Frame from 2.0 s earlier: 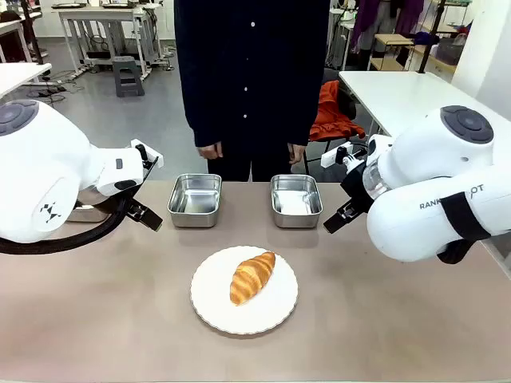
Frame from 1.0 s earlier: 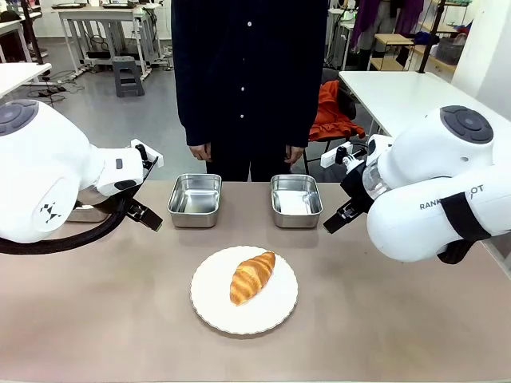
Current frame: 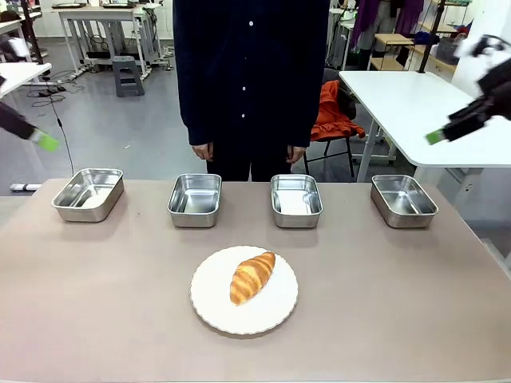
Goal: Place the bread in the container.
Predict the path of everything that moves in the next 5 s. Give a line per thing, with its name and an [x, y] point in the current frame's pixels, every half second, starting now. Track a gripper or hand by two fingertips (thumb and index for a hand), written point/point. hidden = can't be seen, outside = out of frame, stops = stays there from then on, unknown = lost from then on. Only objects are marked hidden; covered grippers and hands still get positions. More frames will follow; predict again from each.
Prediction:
robot's left gripper: [62, 150]/[53, 140] [9, 142]/[7, 130] [7, 142]/[5, 129] outside outside outside stops
robot's right gripper: [448, 123]/[426, 140] [477, 131]/[460, 145] [483, 126]/[466, 140] outside outside stops

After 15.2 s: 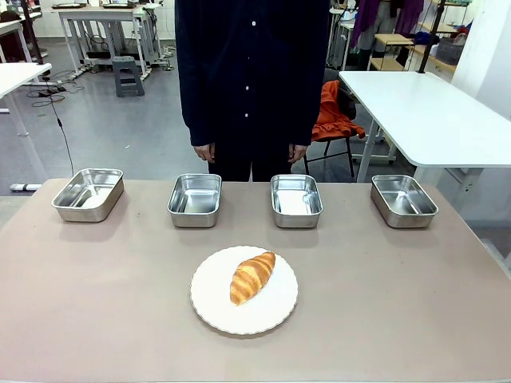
hand on the left: [214, 160]/[212, 162] [214, 160]/[212, 162] [214, 160]/[212, 162] [214, 160]/[211, 162] [213, 160]/[211, 162] [213, 160]/[211, 162] [214, 160]/[212, 162] [219, 160]/[217, 164] [223, 159]/[221, 162] [227, 158]/[225, 161] [212, 160]/[211, 163]
hand on the right: [290, 158]/[289, 163] [290, 158]/[289, 163] [290, 158]/[289, 163] [290, 158]/[289, 163] [290, 158]/[289, 163] [290, 158]/[289, 163] [301, 158]/[305, 163] [358, 159]/[383, 167] [360, 162]/[385, 171] [362, 165]/[387, 175] [364, 165]/[388, 176]

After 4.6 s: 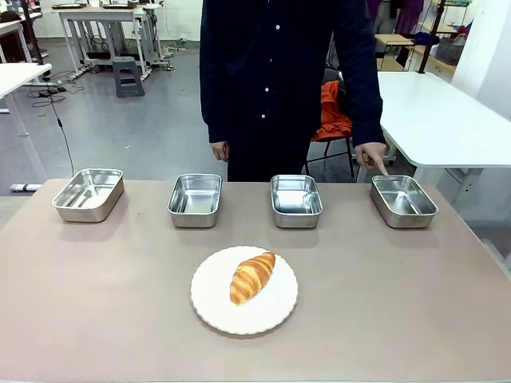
hand on the left: [228, 158]/[226, 161] [208, 160]/[207, 164] [202, 161]/[201, 164] [206, 160]/[205, 163] [210, 159]/[209, 162] stops
robot's right gripper: outside outside [491, 57]/[483, 62] [372, 43]/[356, 30] [309, 102]/[280, 95] [319, 88]/[290, 80] [309, 119]/[271, 110] [295, 201]/[252, 187] [270, 225]/[230, 206] [277, 234]/[237, 216] [278, 274]/[243, 251]

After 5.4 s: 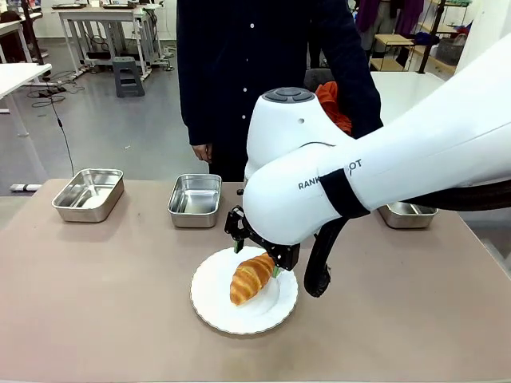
golden croissant: [252, 278] [252, 278] [252, 278] [250, 278] [247, 278] [256, 261] [281, 219] [339, 190] [418, 190] [420, 182] [434, 184]
robot's right gripper: [274, 276]/[240, 253] [274, 286]/[241, 264] [268, 288]/[235, 267] [265, 291]/[234, 272] [259, 290]/[240, 278] [255, 288]/[243, 281] [270, 246]/[258, 239] [356, 195]/[340, 194] [413, 201]/[398, 204] [417, 193]/[401, 195] [428, 195]/[416, 194]

